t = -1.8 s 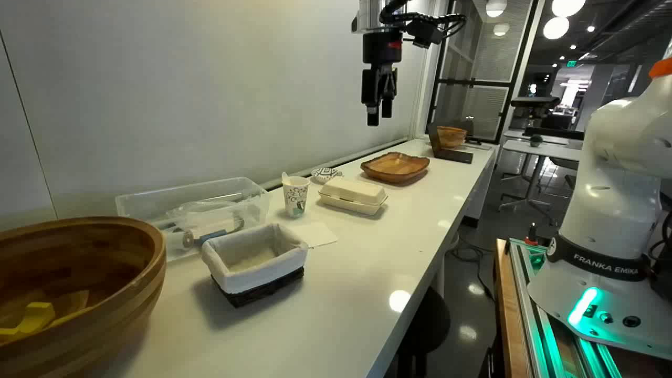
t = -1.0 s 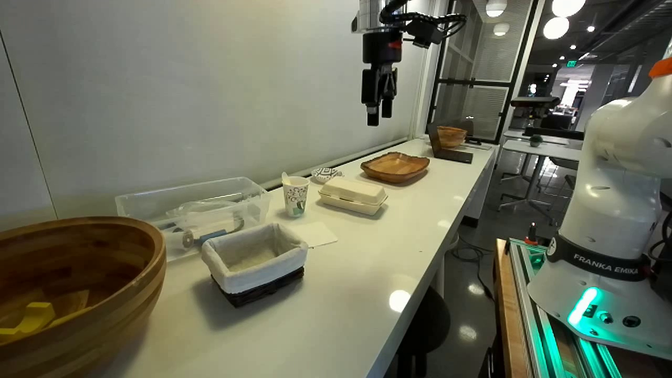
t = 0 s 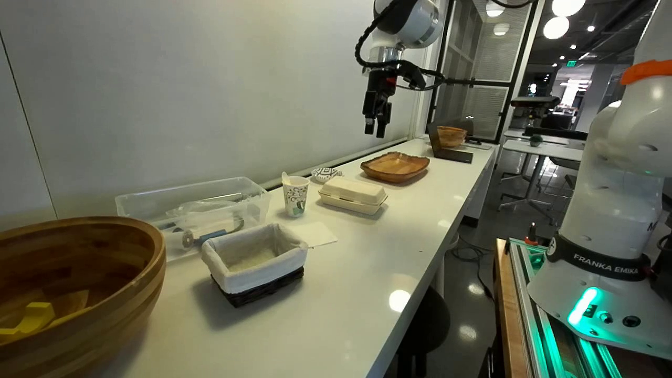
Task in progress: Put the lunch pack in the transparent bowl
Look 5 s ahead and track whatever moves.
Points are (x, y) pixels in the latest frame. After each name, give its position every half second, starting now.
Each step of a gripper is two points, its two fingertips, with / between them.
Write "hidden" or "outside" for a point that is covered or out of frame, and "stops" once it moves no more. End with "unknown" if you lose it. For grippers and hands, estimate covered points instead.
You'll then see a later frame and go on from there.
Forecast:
beige clamshell lunch box: (353, 195) (353, 195) (353, 195) (353, 195) (353, 195) (353, 195) (353, 195) (353, 195) (352, 196) (349, 190) (343, 167)
gripper: (380, 138)/(371, 135) (379, 145)/(368, 144) (381, 149)/(375, 146) (379, 157)/(375, 156) (378, 160)/(374, 158) (377, 169)/(374, 164) (372, 183)/(370, 177) (363, 190)/(361, 182) (359, 194)/(357, 186) (357, 190)/(355, 183) (351, 167)/(349, 159)

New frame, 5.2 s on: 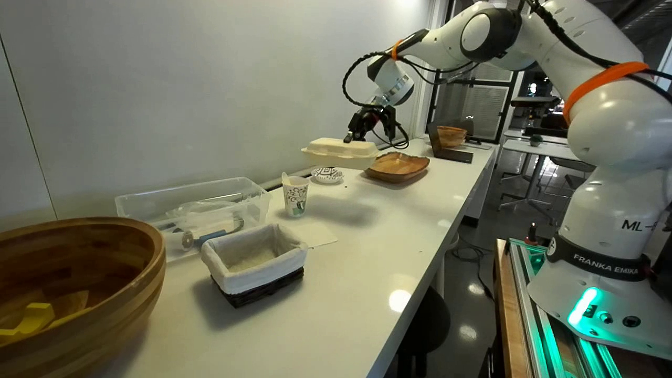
beige clamshell lunch box: (341, 153) (325, 138) (320, 136) (280, 154) (256, 165) (247, 169) (246, 173) (242, 175) (222, 168) (215, 173) (212, 197)
gripper: (349, 152)/(347, 143) (332, 138)/(330, 127) (332, 138)/(330, 127) (285, 149)/(284, 139) (263, 163)/(261, 156) (252, 158)/(253, 153) (251, 159)/(253, 154) (244, 165)/(247, 162) (227, 154)/(230, 153) (220, 155)/(224, 158) (220, 153)/(225, 155)

